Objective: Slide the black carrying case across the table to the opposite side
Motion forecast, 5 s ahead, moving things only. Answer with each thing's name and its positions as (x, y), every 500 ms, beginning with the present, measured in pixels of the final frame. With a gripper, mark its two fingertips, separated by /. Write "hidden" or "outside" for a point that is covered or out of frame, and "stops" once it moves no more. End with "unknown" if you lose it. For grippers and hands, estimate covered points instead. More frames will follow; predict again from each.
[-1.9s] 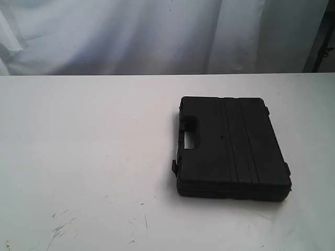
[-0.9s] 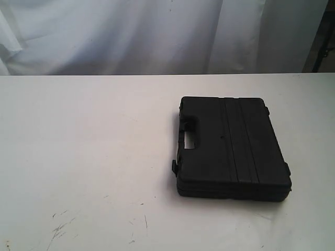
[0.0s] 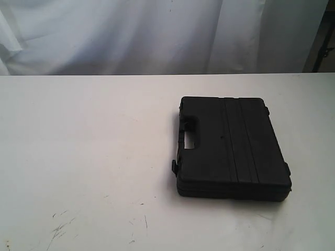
black carrying case: (230, 146) (230, 146) (230, 146) (230, 146) (230, 146) (230, 146) (230, 146) (230, 146) (219, 149) (190, 155) (175, 155)
robot's right gripper: outside outside (278, 103)/(278, 103) (213, 110)/(213, 110) (179, 115)/(179, 115) (176, 129)/(176, 129) (174, 133)/(188, 134) (174, 142)/(185, 143) (164, 147)/(171, 148) (131, 150)/(138, 152) (118, 146)/(126, 149)

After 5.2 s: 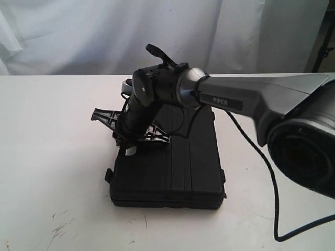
black carrying case: (169, 155) (161, 155) (157, 155) stops
robot's right gripper: (115, 145)/(122, 147) (106, 146)/(113, 148) (103, 144)/(110, 147) (105, 135)/(119, 140) (129, 76)/(129, 76) (140, 58)/(140, 58) (201, 69)/(201, 69) (237, 41)/(237, 41) outside outside outside

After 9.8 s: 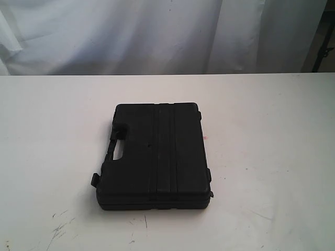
black carrying case: (155, 156) (155, 156) (155, 156) (155, 156) (155, 156) (151, 157) (144, 159) (136, 160) (96, 163) (80, 161) (77, 159)
robot's left gripper: outside outside (43, 110)/(43, 110) (97, 122)/(101, 121) (99, 140)/(112, 139) (102, 152)/(123, 150) (106, 155)/(125, 154) (103, 157)/(110, 157) (54, 162)/(61, 162) (37, 161)/(44, 161) (37, 156)/(44, 157)

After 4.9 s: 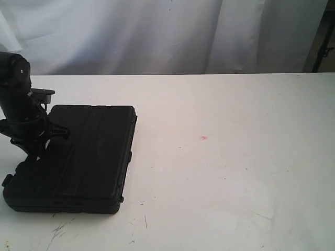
robot's left gripper: (37, 156)/(44, 157) (36, 156)/(45, 157) (14, 122)/(44, 123) (24, 63)/(24, 63) outside outside outside outside outside outside outside

